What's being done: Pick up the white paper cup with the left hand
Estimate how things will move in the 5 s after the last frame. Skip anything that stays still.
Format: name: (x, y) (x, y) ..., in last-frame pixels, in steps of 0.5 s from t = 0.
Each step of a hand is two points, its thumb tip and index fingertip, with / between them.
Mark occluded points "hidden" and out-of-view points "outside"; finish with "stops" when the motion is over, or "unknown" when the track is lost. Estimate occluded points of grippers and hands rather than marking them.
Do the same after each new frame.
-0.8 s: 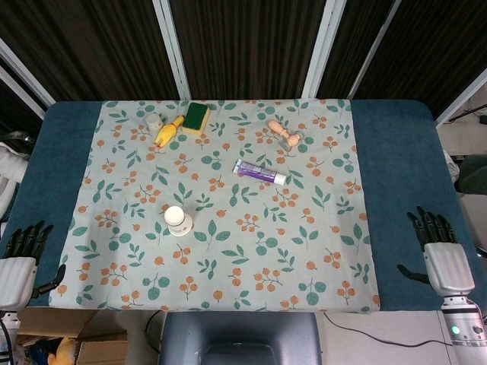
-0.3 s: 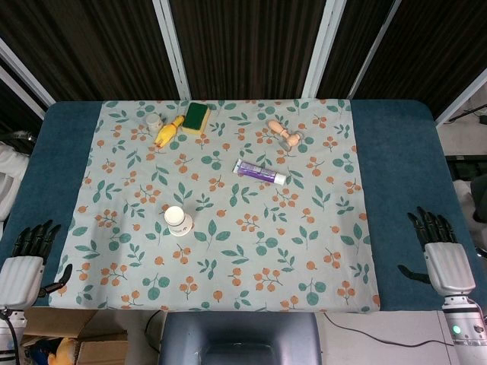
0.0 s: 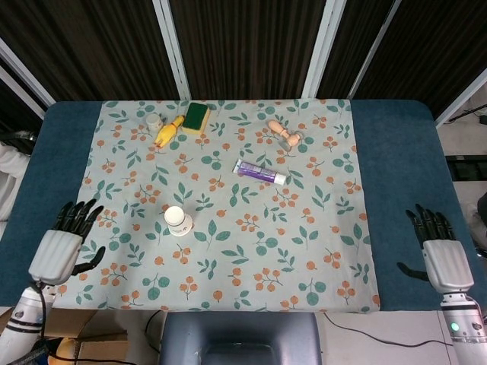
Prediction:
white paper cup: (178, 221) (178, 221) (178, 221) (178, 221) (179, 220) (195, 215) (193, 209) (186, 208) stops
left robot hand: (103, 247)/(103, 206) (152, 240)/(166, 205) (180, 234)/(202, 204) (180, 230)/(196, 207) (180, 227)/(193, 211) (191, 222)/(200, 204) (189, 216)/(194, 199) (185, 216)/(188, 185) (185, 220)/(198, 188) (186, 222)/(207, 194) (189, 222)/(208, 197)
right robot hand: (398, 264)/(406, 211) (403, 263)/(414, 210) (406, 263)/(418, 209) (406, 263)/(418, 209) (408, 263)/(420, 209) (407, 263)/(419, 210) (406, 263)/(418, 210) (405, 263)/(417, 211) stops

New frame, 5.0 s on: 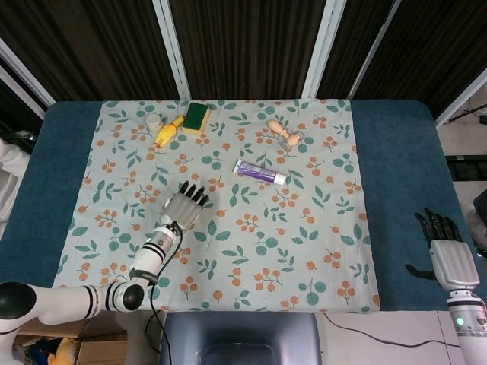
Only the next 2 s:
left robot hand: (189, 222)/(208, 197) (189, 219)/(202, 201) (195, 212)/(202, 197) (189, 210)/(194, 196) (183, 213)/(185, 189)

